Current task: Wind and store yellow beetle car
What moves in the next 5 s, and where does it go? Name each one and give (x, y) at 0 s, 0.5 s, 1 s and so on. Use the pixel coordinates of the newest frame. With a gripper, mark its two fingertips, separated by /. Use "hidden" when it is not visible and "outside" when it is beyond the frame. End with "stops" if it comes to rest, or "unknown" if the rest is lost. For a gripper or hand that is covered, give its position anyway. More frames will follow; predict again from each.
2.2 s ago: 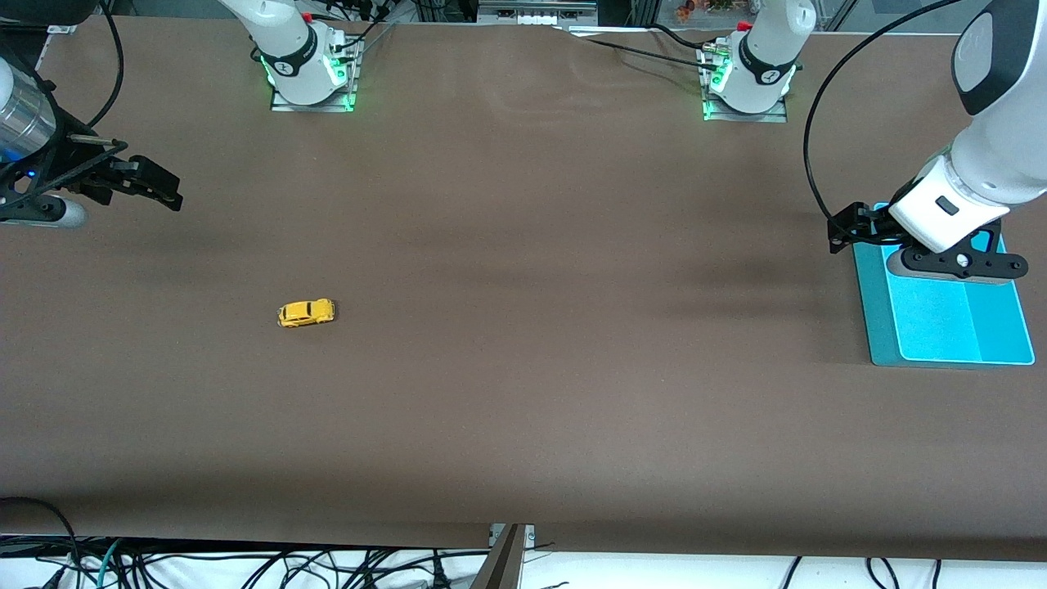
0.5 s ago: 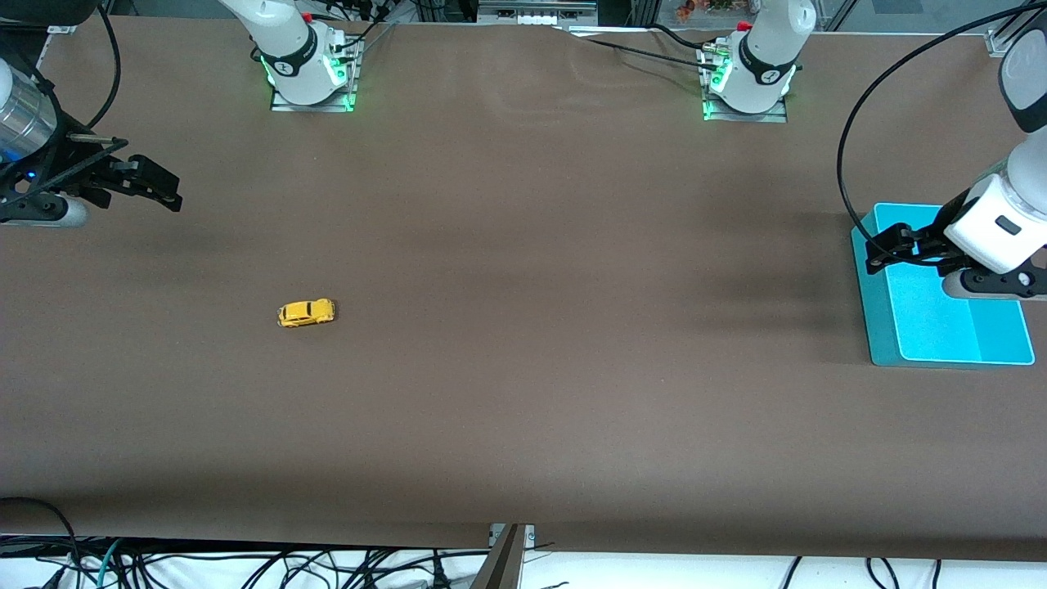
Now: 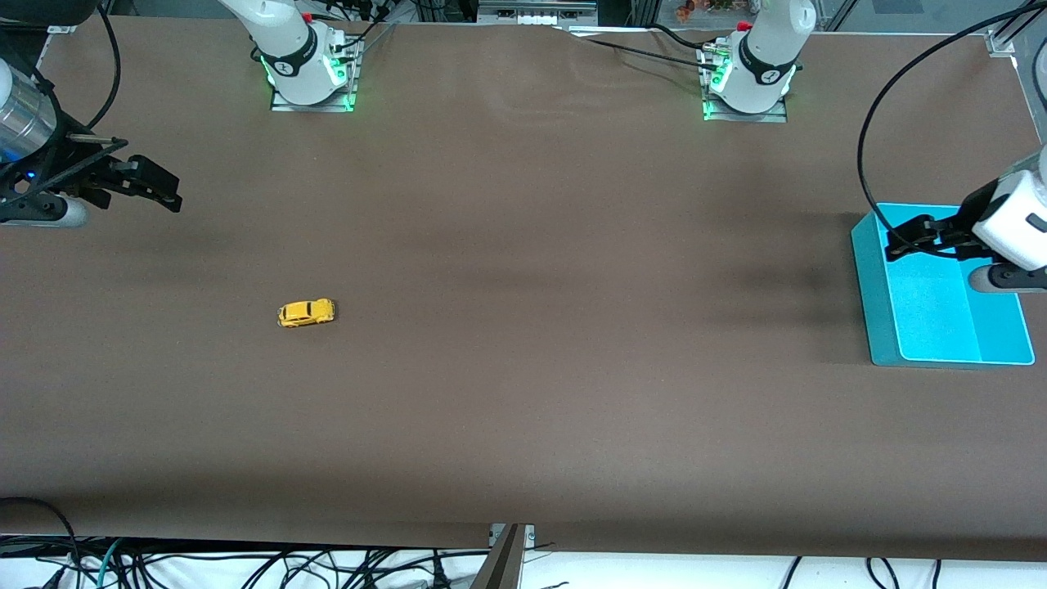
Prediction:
robot's left gripper: (890, 255)/(955, 253) (905, 252)/(969, 249) (899, 250)/(964, 248) (902, 246)/(966, 243) stops
robot's right gripper: (110, 202)/(175, 205) (110, 202)/(175, 205) (110, 203)/(175, 206) (110, 203)/(175, 206) (110, 203)/(175, 206) (110, 208)/(174, 211) (103, 217)/(167, 221) (103, 215)/(168, 217) (120, 212)/(181, 189) (175, 222)/(221, 184) (232, 279)/(258, 233)

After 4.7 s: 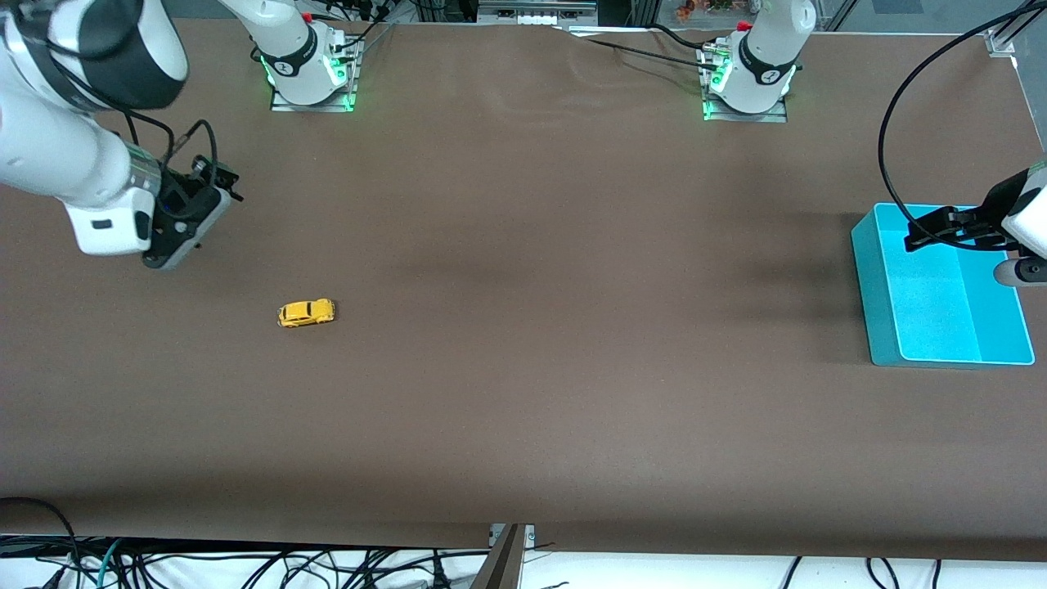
yellow toy beetle car: (306, 313) (306, 313) (306, 313) (306, 313) (305, 313) (305, 314) (290, 316) (263, 318) (239, 321) (240, 320) (320, 312)
robot's left gripper: (909, 245)/(974, 243) (909, 245)/(974, 243) (899, 245)/(961, 244) (896, 244)/(958, 244) (896, 244)/(958, 244) (896, 244)/(958, 244) (896, 244)/(958, 244) (896, 244)/(958, 244) (896, 244)/(958, 243) (891, 237)/(953, 237) (882, 236)/(943, 237)
robot's right gripper: (197, 242)/(235, 200) (258, 302)/(275, 256) (294, 328)/(302, 286) (300, 326)/(306, 289) (298, 327)/(302, 297) (300, 322)/(302, 305) (298, 322)/(301, 305) (267, 325)/(270, 308) (230, 327)/(234, 310) (226, 327)/(230, 310) (238, 347)/(243, 305)

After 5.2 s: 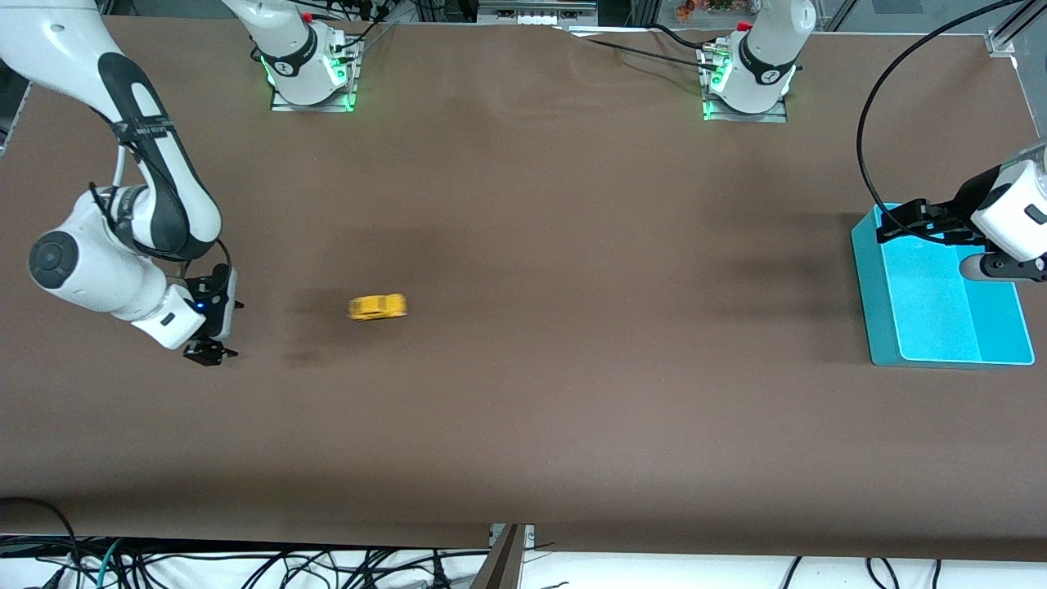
yellow toy beetle car: (376, 306) (588, 288) (696, 278) (804, 269) (826, 267) stops
robot's left gripper: (881, 236)/(943, 238) (881, 236)/(943, 237) (881, 236)/(943, 237) (873, 235)/(935, 237) (850, 232)/(906, 246) (827, 234)/(866, 266) (824, 242)/(848, 279) (826, 241)/(843, 280) (827, 249)/(843, 286) (826, 259)/(833, 279) (824, 266)/(831, 286)
robot's right gripper: (231, 353)/(236, 309) (183, 320)/(203, 270) (156, 285)/(190, 237) (145, 264)/(190, 222) (143, 232)/(200, 205) (137, 200)/(198, 191) (118, 192)/(181, 185) (98, 188)/(163, 182) stops

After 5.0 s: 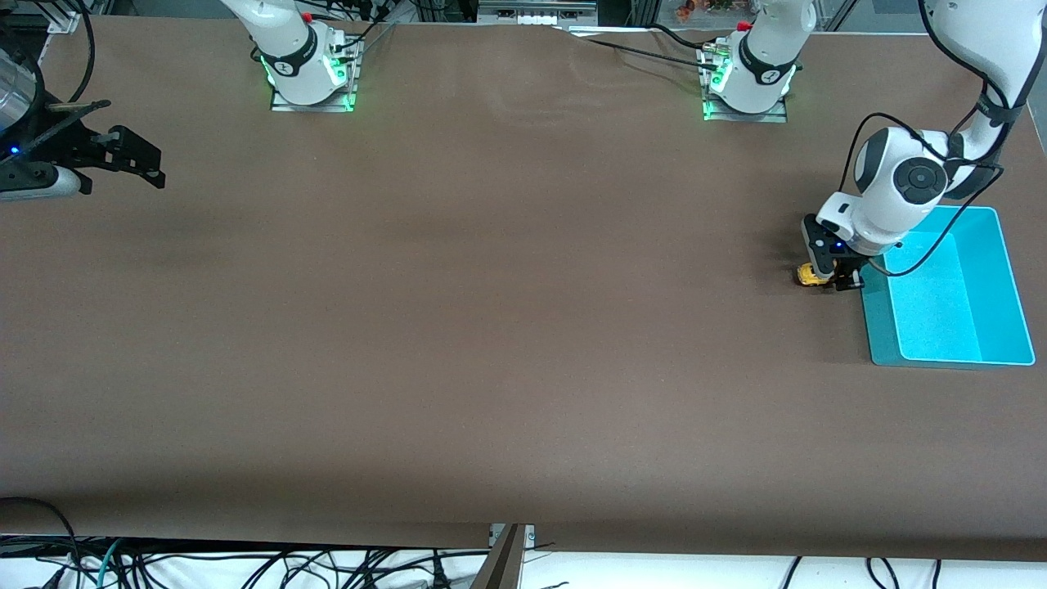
yellow toy beetle car: (823, 273) (831, 271) (896, 269) (932, 276) (926, 283) (921, 284) stops
robot's left gripper: (825, 265)/(832, 285) (821, 257)/(828, 279) (899, 254)/(908, 280) (945, 260)/(952, 282) (931, 273)/(936, 300) (961, 258)/(970, 303) (977, 245)/(993, 298) (903, 231)/(936, 283) (843, 196)/(902, 229) (850, 188)/(914, 197) (856, 215)/(920, 217)
robot's right gripper: (92, 188)/(159, 182) (89, 186)/(155, 182) (90, 186)/(156, 182) (90, 186)/(156, 182) (91, 186)/(156, 181) (91, 186)/(156, 181) (91, 184)/(156, 181) (107, 179)/(172, 178) stops

